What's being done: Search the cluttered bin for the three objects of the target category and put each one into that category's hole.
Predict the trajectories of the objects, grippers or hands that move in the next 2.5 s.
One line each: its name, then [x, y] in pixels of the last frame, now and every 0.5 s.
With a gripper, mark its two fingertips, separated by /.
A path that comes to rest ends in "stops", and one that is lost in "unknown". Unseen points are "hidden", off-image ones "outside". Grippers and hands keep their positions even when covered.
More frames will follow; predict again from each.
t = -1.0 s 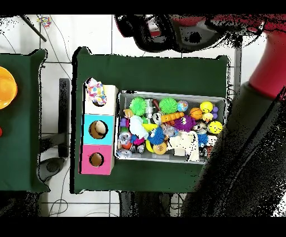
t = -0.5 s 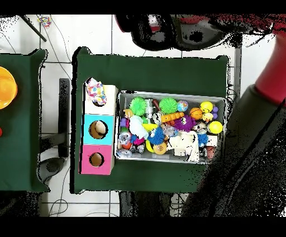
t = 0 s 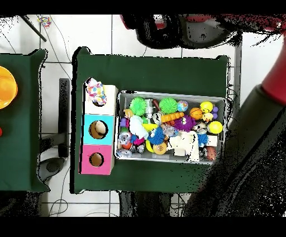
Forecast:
gripper: [178, 13]/[178, 13] [209, 20]/[209, 20] [257, 52]/[257, 52] outside outside outside

